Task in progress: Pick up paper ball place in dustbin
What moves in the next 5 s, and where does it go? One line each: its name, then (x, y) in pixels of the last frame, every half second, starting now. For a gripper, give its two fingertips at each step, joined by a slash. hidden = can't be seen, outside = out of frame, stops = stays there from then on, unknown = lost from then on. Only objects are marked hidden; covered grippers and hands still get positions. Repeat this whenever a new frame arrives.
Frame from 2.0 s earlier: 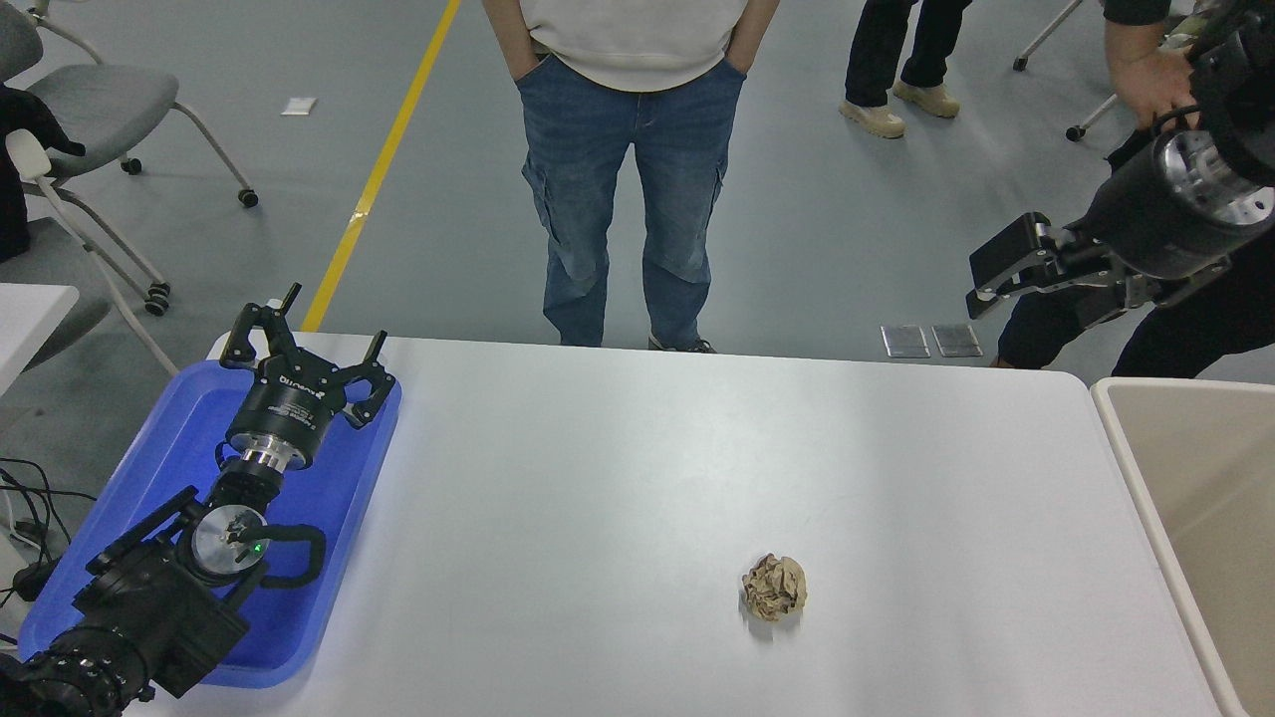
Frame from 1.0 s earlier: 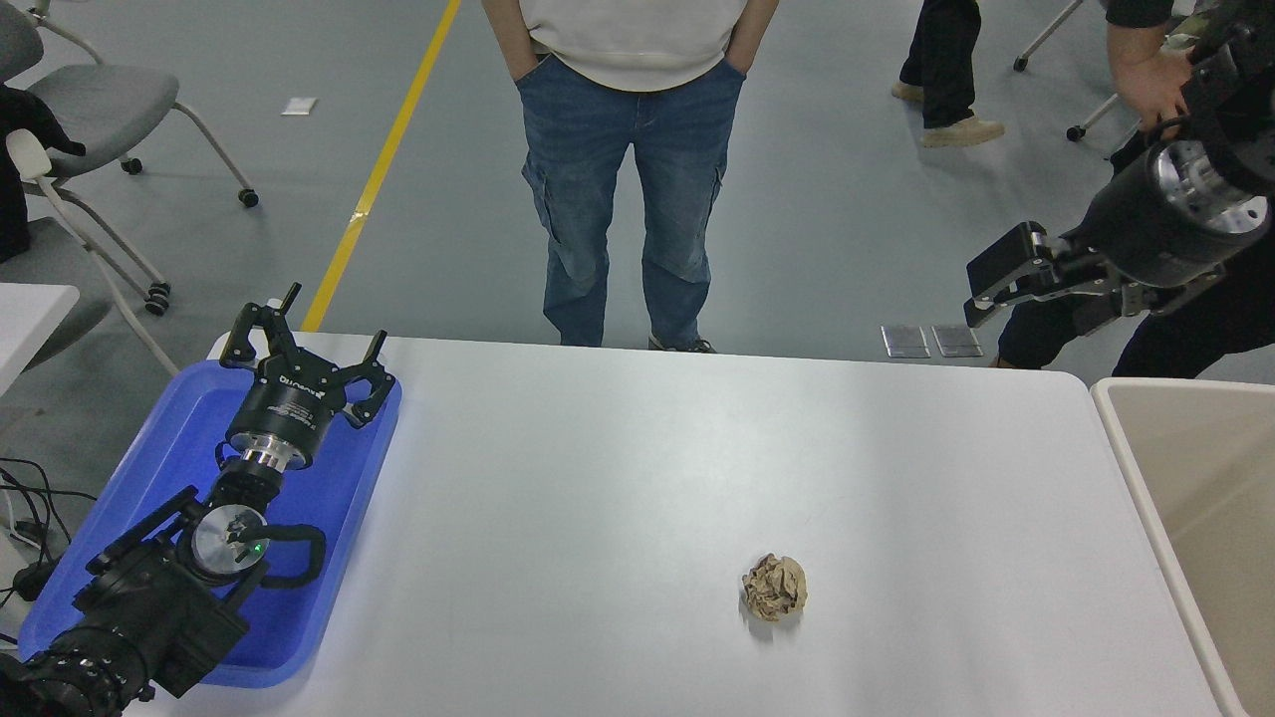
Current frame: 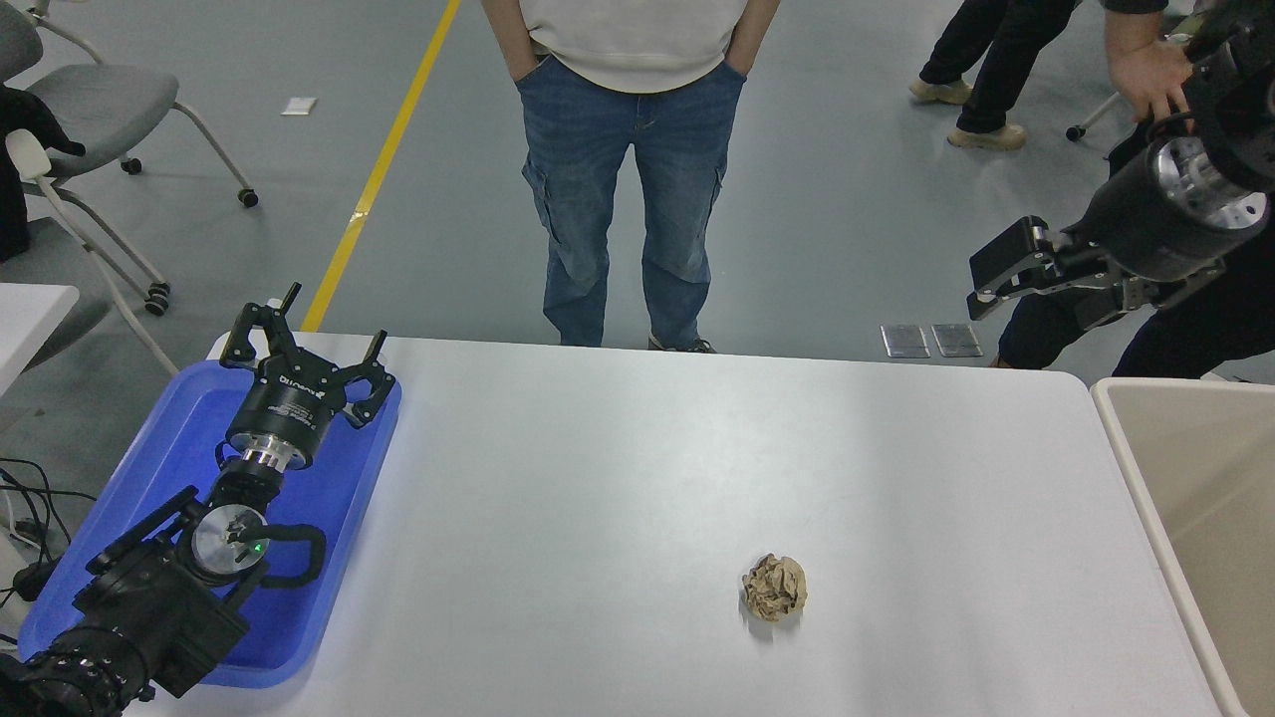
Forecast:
robot's right gripper: (980, 307)/(1081, 316) (992, 299)/(1094, 310) (982, 322)/(1083, 333) (913, 413)/(1001, 424) (850, 459)/(929, 472) (813, 506)/(887, 525) (782, 540)/(852, 568) (777, 551)/(841, 588) (772, 558)/(832, 600) (777, 551)/(829, 591) (787, 576)/(812, 595)

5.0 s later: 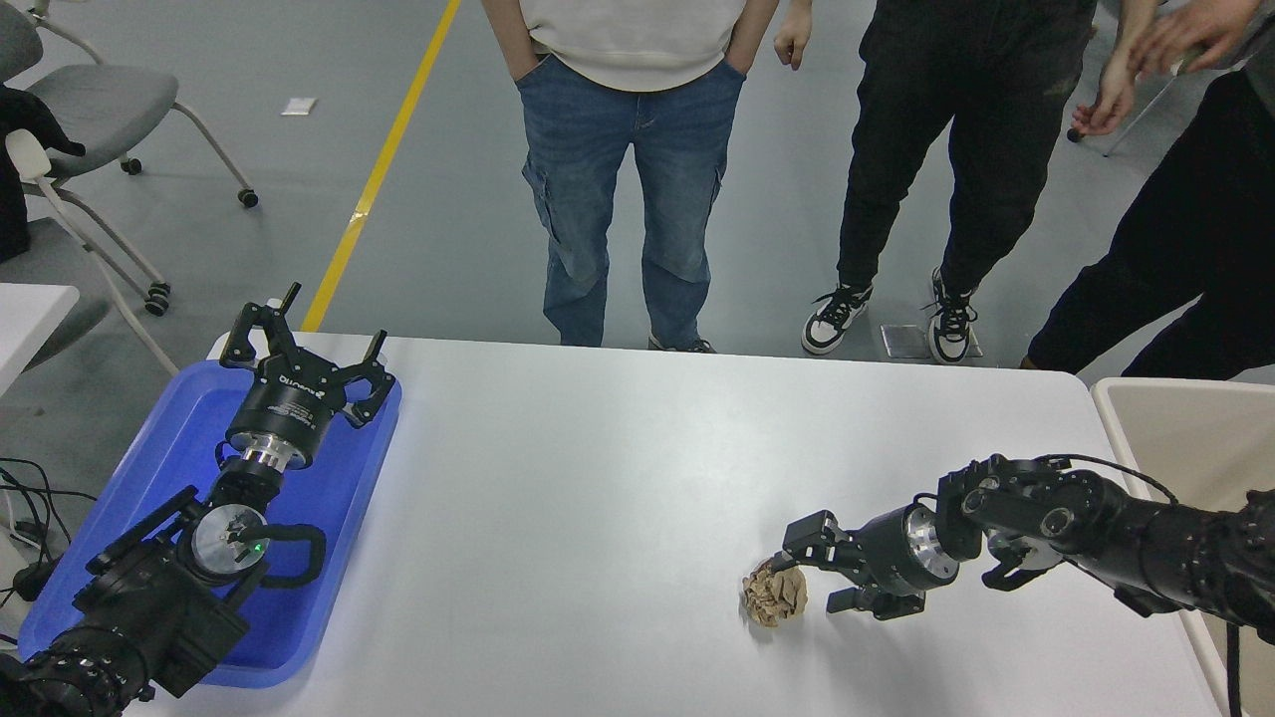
crumpled brown paper ball: (775, 594) (782, 597) (821, 544) (889, 450) (970, 339) (1010, 280) (1061, 269) (1203, 310) hidden hidden hidden
robot's right gripper: (788, 577)/(811, 594) (795, 589)/(795, 589) (828, 532)/(828, 532) (899, 438)/(899, 438) (986, 313)/(986, 313) (1025, 252)/(1025, 252) (1073, 249)/(1073, 249) (1237, 293)/(1237, 293) outside outside outside

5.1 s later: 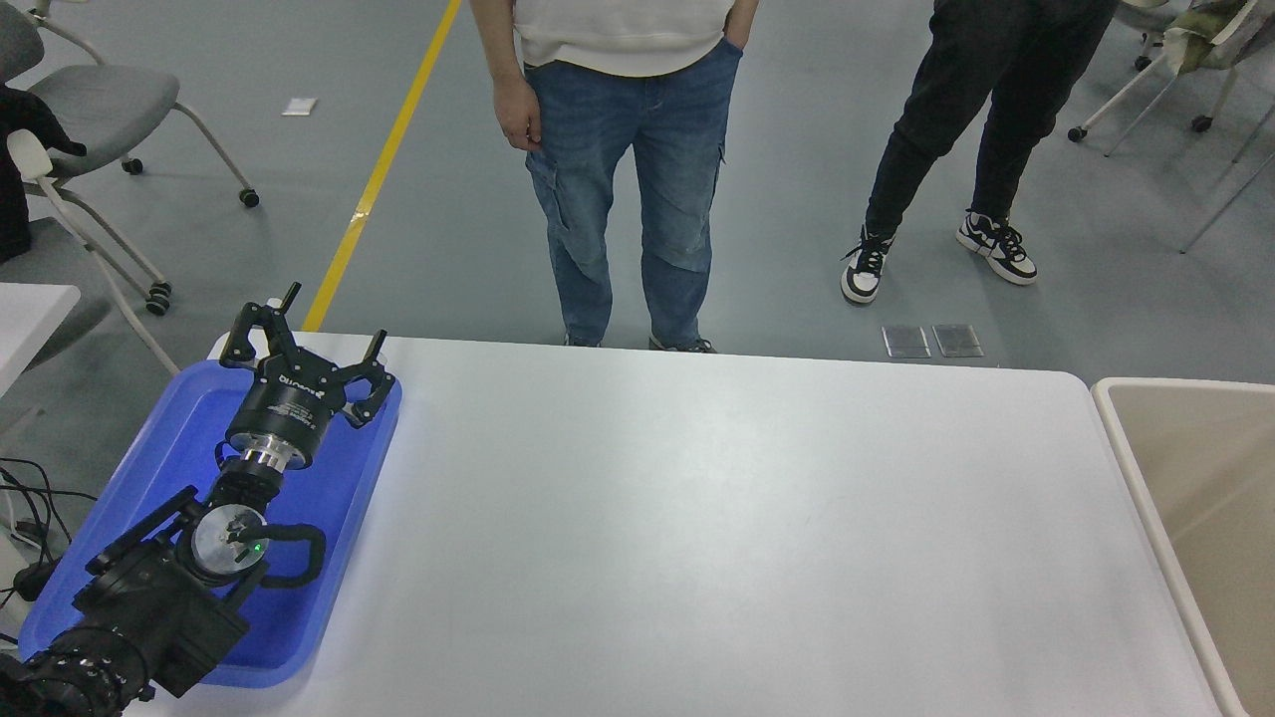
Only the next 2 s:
robot's right gripper: outside outside outside (1203, 243)/(1223, 319) (1160, 133)/(1131, 211)

